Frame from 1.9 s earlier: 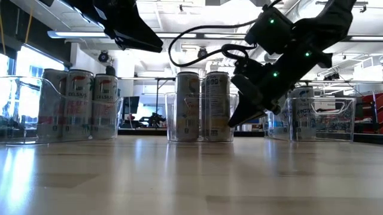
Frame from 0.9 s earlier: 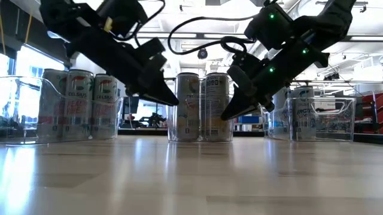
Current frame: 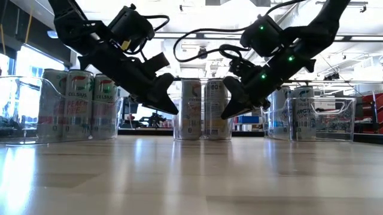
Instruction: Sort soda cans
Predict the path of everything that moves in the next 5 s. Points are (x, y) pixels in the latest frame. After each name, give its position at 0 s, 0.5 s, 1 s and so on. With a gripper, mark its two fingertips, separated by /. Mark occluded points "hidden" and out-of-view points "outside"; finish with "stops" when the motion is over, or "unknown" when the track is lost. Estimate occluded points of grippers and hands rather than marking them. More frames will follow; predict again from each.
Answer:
clear bin of blue-label cans: (309, 119) (309, 119) (309, 119) (309, 119) (309, 119) (311, 117) (313, 114) (312, 111) (307, 109) (302, 106) (303, 110)
blue-label Celsius can: (282, 112) (282, 112) (282, 112) (282, 112) (282, 112) (279, 107) (276, 101) (270, 97) (262, 95) (253, 93) (262, 96)
blue-label Celsius can: (276, 113) (276, 113) (276, 113) (276, 113) (276, 113) (269, 109) (263, 105) (256, 102) (247, 100) (238, 99) (240, 101)
blue-label Celsius can: (305, 113) (305, 113) (305, 113) (305, 113) (305, 113) (307, 108) (310, 102) (309, 99) (302, 97) (294, 96) hidden
robot's left gripper: (175, 112)/(177, 112) (170, 107)/(171, 107) (170, 95)/(170, 94) (168, 96)/(169, 96) (169, 96)/(169, 96) (168, 95)/(169, 95) (165, 92)/(165, 92) (150, 79)/(150, 78) (141, 73)/(141, 71) (140, 73)/(140, 72) (135, 72)/(135, 70)
robot's right gripper: (222, 117)/(222, 117) (236, 102)/(236, 102) (290, 57)/(290, 58) (292, 92)/(296, 93) (294, 111)/(294, 111) (316, 105)/(316, 106) (341, 92)/(341, 94) (333, 74)/(329, 80) (354, 39)/(334, 59) outside (334, 61)/(334, 61)

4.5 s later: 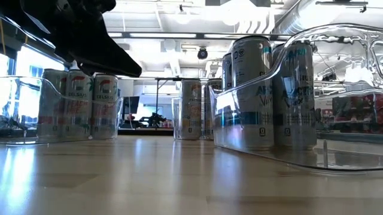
clear bin of orange-label cans: (203, 119) (202, 119) (202, 119) (198, 119) (189, 119) (182, 118) (175, 118) (171, 118) stops
clear bin of blue-label cans: (302, 106) (303, 110) (303, 114) (298, 117) (284, 117) (269, 118) (253, 119) (245, 119) (243, 119) (241, 119) (238, 119)
orange-label Celsius can: (191, 109) (190, 109) (190, 109) (186, 109) (178, 109) (171, 109) (164, 109) (161, 109) stops
orange-label Celsius can: (216, 109) (216, 109) (216, 109) (212, 109) (204, 108) (197, 108) (189, 108) (186, 107) stops
blue-label Celsius can: (253, 93) (262, 96) (271, 99) (278, 102) (281, 104) (278, 106) (266, 107) (259, 108) (258, 108) (257, 109) (252, 109)
blue-label Celsius can: (238, 99) (240, 101) (243, 102) (247, 103) (253, 104) (256, 104) (251, 105) (249, 105) (250, 106) stops
blue-label Celsius can: (294, 96) hidden hidden hidden (240, 107) (237, 107) (230, 107) (226, 108) stops
robot's left gripper: (140, 73)/(140, 72) (135, 72)/(135, 70) (137, 78)/(137, 76) (144, 97)/(145, 96) (152, 100)/(152, 99) (161, 104)/(161, 103) (191, 95)/(191, 95) (190, 97)/(190, 97) (185, 76)/(184, 75) (183, 73)/(183, 73) (180, 79)/(179, 79)
robot's right gripper: outside (334, 61)/(334, 61) (375, 78)/(375, 78) (378, 99)/(378, 99) (351, 111)/(351, 111) (323, 119)/(323, 119) (300, 132)/(300, 132) (293, 128)/(293, 128) (295, 108)/(295, 108) (286, 123)/(286, 123) (276, 113)/(276, 113)

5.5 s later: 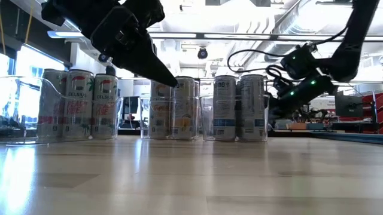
clear bin of peach-label cans: (55, 113) (55, 113) (55, 113) (55, 113) (53, 112) (63, 109) (61, 99) (52, 103) (51, 105) (54, 105) (68, 105)
peach-label Celsius can: (53, 106) (53, 106) (53, 106) (53, 106) (48, 104) (49, 100) (47, 92) (41, 94) (39, 94) (43, 94) (59, 95)
peach-label Celsius can: (78, 105) (78, 105) (78, 105) (78, 105) (77, 104) (82, 102) (83, 97) (80, 98) (80, 99) (82, 99) (95, 99)
peach-label Celsius can: (105, 106) (105, 106) (105, 106) (105, 106) (103, 106) (103, 105) (104, 102) (100, 102) (99, 103) (101, 103) (113, 103)
robot's left gripper: (176, 84)/(176, 84) (167, 68)/(166, 67) (80, 43)/(79, 42) (4, 68)/outside (9, 95)/(2, 93) (88, 92)/(89, 91) (90, 72)/(91, 49) (82, 71)/(79, 51) (109, 25)/(89, 0) outside outside
robot's right gripper: (262, 120)/(262, 120) (263, 107)/(263, 107) (243, 77)/(243, 77) (236, 66)/(236, 66) (233, 60)/(233, 60) (232, 56)/(232, 56) (232, 57)/(232, 57) (236, 55)/(236, 55) (237, 55)/(237, 55) (237, 58)/(237, 58) (241, 52)/(241, 52)

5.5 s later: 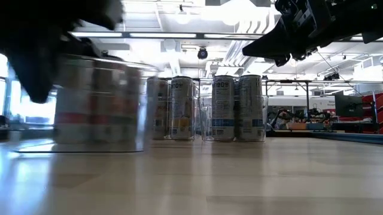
clear bin of peach-label cans: (83, 106) (142, 101) (114, 91) (116, 92) (119, 93) (107, 95) (122, 96) (148, 101) (150, 106) (151, 111) (152, 115)
peach-label Celsius can: (75, 96) (120, 96) (81, 91) (82, 89) (84, 87) (80, 87) (89, 87) (106, 89) (114, 91) (140, 95) (164, 110)
peach-label Celsius can: (108, 99) (152, 99) (115, 90) (118, 92) (121, 93) (123, 91) (129, 92) (136, 95) (139, 98) (143, 100) (146, 102)
peach-label Celsius can: (126, 103) (167, 103) (132, 97) (133, 98) (135, 100) (142, 99) (143, 99) (142, 101) hidden hidden hidden
peach-label Celsius can: hidden hidden hidden hidden hidden hidden hidden (92, 95) (93, 96) (104, 96) (113, 97)
robot's left gripper: (42, 103)/(40, 103) (112, 97)/(112, 97) (96, 79)/(96, 79) (131, 81)/(141, 68) (143, 46)/(134, 15) (42, 9)/outside (50, 79)/(3, 79) (82, 86)/(80, 86) (123, 88)/(123, 88) (144, 89)/(144, 89) (123, 80)/(115, 75)
robot's right gripper: (242, 52)/(242, 52) (243, 56)/(243, 56) (245, 55)/(245, 55) (247, 54)/(247, 54) (248, 55)/(248, 55) (247, 56)/(247, 56) (247, 56)/(247, 56) (247, 56)/(247, 56) (249, 61)/(249, 61) stops

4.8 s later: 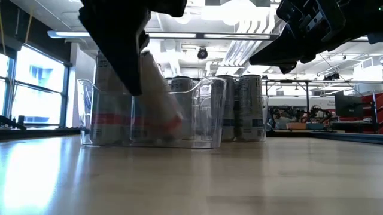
peach-label Celsius can: (155, 97) (175, 127) stops
robot's left gripper: (138, 93)/(136, 91) (113, 76)/(101, 70) (78, 19)/(79, 13) (32, 49)/(33, 44) (36, 48)/(36, 43) stops
robot's right gripper: (249, 62)/(249, 62) (249, 62)/(249, 62) (206, 29)/(203, 36) (181, 101)/(174, 102) (189, 120)/(179, 118) (188, 130)/(178, 128) (185, 121)/(179, 120) (180, 104)/(174, 105) (178, 117)/(175, 118) (176, 121)/(172, 122) (191, 113)/(183, 115)

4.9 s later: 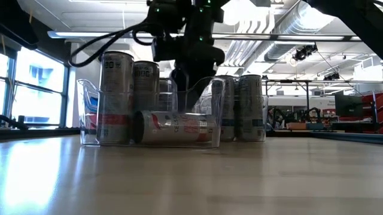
clear bin of peach-label cans: (151, 115) (151, 115) (154, 115) (157, 115) stops
peach-label Celsius can: (174, 127) (172, 127) (176, 121) (179, 115) (182, 101) (188, 56) (236, 12) (255, 2) (250, 2) (242, 8) (239, 10)
peach-label Celsius can: (146, 102) (146, 102) (150, 102) (154, 102) (157, 102) stops
robot's left gripper: (36, 47)/(36, 41) (36, 47)/(36, 41) (36, 47)/(36, 41) (36, 47)/(36, 41) (36, 46)/(36, 41) (40, 24)/(40, 15) outside outside outside outside outside
robot's right gripper: (190, 107)/(183, 110) (189, 133)/(180, 132) (186, 142)/(177, 138) (184, 132)/(178, 130) (194, 101)/(187, 101) (200, 54)/(194, 57) (245, 7)/(241, 17) outside outside/(252, 2) (245, 0)/(244, 15) outside/(242, 13)

